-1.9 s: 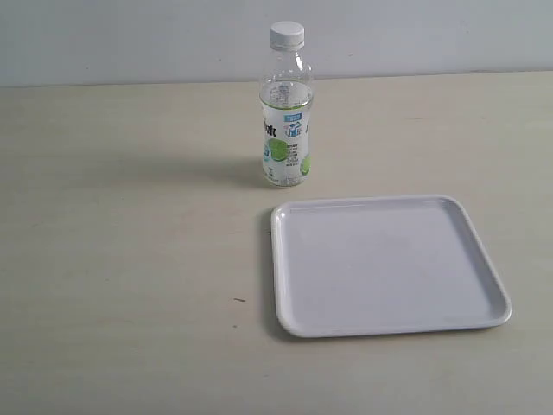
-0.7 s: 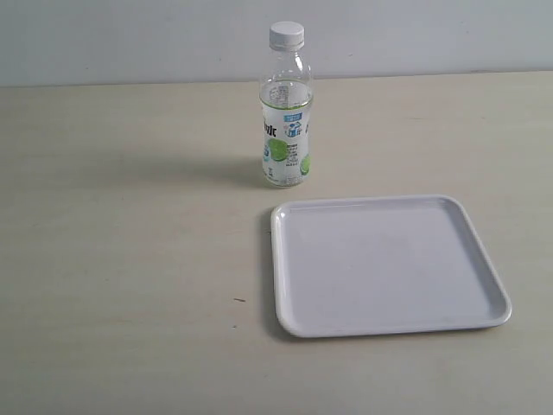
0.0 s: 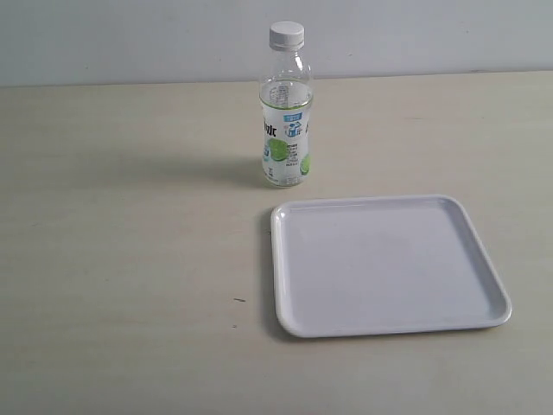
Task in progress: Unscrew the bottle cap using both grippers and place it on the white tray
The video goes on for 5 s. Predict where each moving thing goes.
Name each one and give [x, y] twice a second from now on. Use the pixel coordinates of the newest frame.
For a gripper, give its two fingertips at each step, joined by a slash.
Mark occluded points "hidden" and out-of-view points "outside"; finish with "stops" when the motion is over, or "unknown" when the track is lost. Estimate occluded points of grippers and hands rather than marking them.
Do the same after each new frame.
robot's left gripper: outside [58, 113]/[59, 113] [32, 42]/[32, 41] outside outside [28, 73]/[29, 73] outside [142, 102]/[143, 103] [191, 166]/[192, 168] [199, 140]/[224, 171] [236, 132]/[260, 170]

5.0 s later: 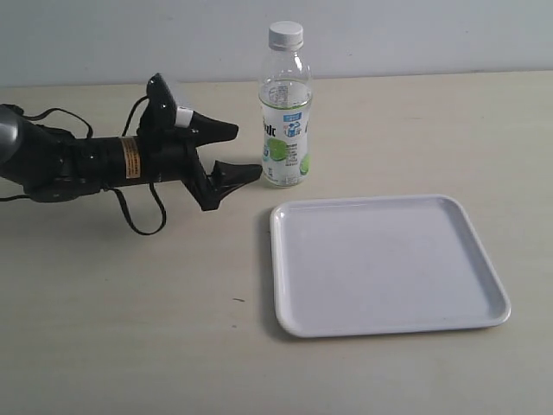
robot's left gripper: [236, 132]/[260, 170] [246, 139]/[269, 173] [255, 129]/[275, 163] [258, 136]/[277, 170] [281, 136]/[299, 173] [279, 139]/[298, 176] [281, 139]/[300, 175] [292, 137]/[313, 173] [292, 136]/[312, 168] [293, 134]/[314, 164] [294, 136]/[316, 161]

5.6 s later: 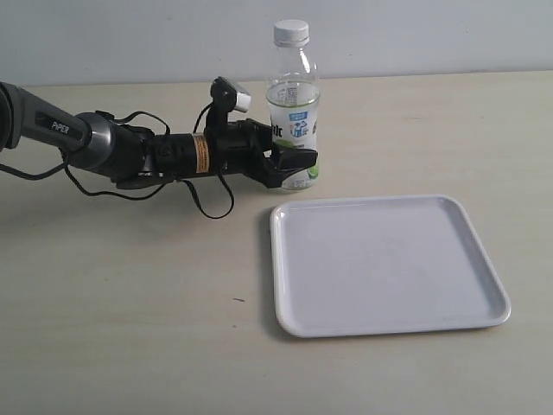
clear plastic bottle with lime label: [294, 114] [303, 126] [295, 116] [287, 106] [290, 116] [289, 116] [289, 116] [290, 116] [290, 115] [296, 114] [297, 114]
white bottle cap: [291, 31] [311, 56] [295, 39] [280, 22] [292, 38] [294, 39] [294, 39] [294, 39] [296, 40] [306, 41] [308, 42]
robot's left gripper: [296, 139]/[318, 157] [306, 130]/[321, 163] [298, 126]/[313, 155] [294, 118]/[313, 136] [297, 124]/[313, 150] [295, 124]/[310, 150] [295, 123]/[310, 150] [297, 123]/[311, 150] [294, 123]/[309, 151] [297, 121]/[312, 150] [298, 121]/[314, 150]
robot's right gripper: outside outside outside outside outside outside outside outside outside [373, 6]/outside [299, 18]/[347, 11]

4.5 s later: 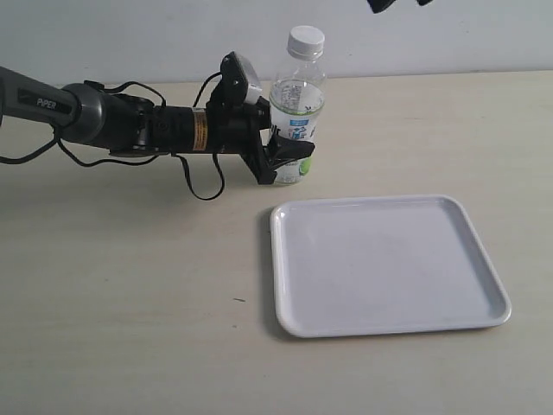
robot's right gripper: [373, 6]/outside [299, 18]/[347, 11] [297, 30]/[344, 24] [291, 49]/[336, 44] [294, 49]/[328, 45] [295, 51]/[319, 34] [305, 59]/[303, 28] [303, 60]/[305, 23] [281, 21]/[324, 15] [285, 33]/[332, 26] [286, 48]/[331, 40]

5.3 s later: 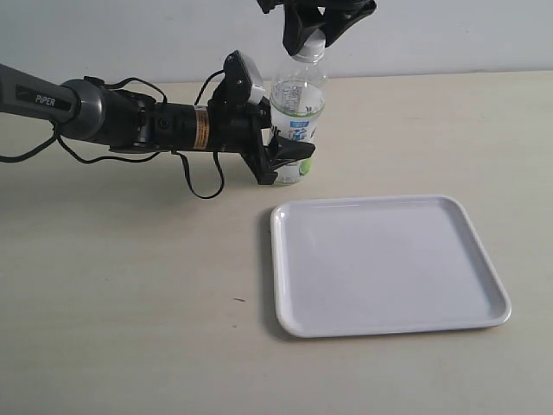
clear plastic bottle with lime label: [296, 115] [293, 115] [294, 115] [293, 115] [293, 115] [294, 115] [294, 114] [294, 114] [288, 110] [284, 106] [283, 105]
white bottle cap: [308, 43] [296, 44] [298, 39] hidden hidden [417, 238] [398, 254] [384, 260] stops
robot's left gripper: [298, 121]/[313, 151] [299, 122]/[313, 152] [299, 122]/[313, 152] [299, 122]/[314, 152] [301, 124]/[316, 153] [301, 124]/[316, 152] [301, 123]/[316, 150] [301, 122]/[316, 150] [299, 121]/[316, 145] [288, 118]/[308, 139] [284, 115]/[314, 140]
robot's right gripper: [291, 48]/[324, 40] [291, 61]/[300, 32] [301, 59]/[298, 26] outside [404, 107]/[432, 84] [390, 253]/[416, 234] [381, 271]/[407, 254] [362, 269]/[387, 251] [375, 223]/[386, 217] [479, 135]/[480, 135] outside

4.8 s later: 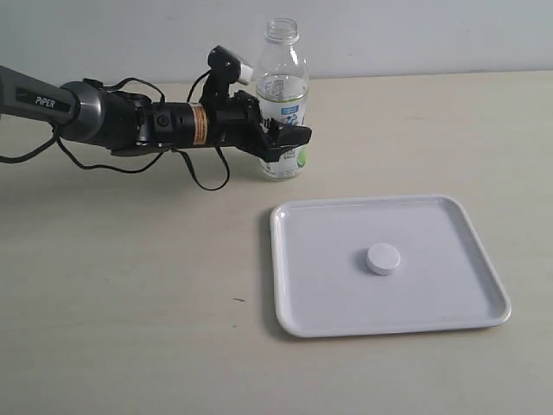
robot's left gripper: [284, 112]/[310, 134] [280, 112]/[317, 143] [279, 113]/[313, 149] [283, 120]/[311, 165] [283, 96]/[314, 137] [280, 43]/[316, 85] outside outside outside outside [65, 120]/[66, 120]
robot's right gripper: outside outside outside outside outside outside outside outside outside outside [505, 177]/[506, 177]

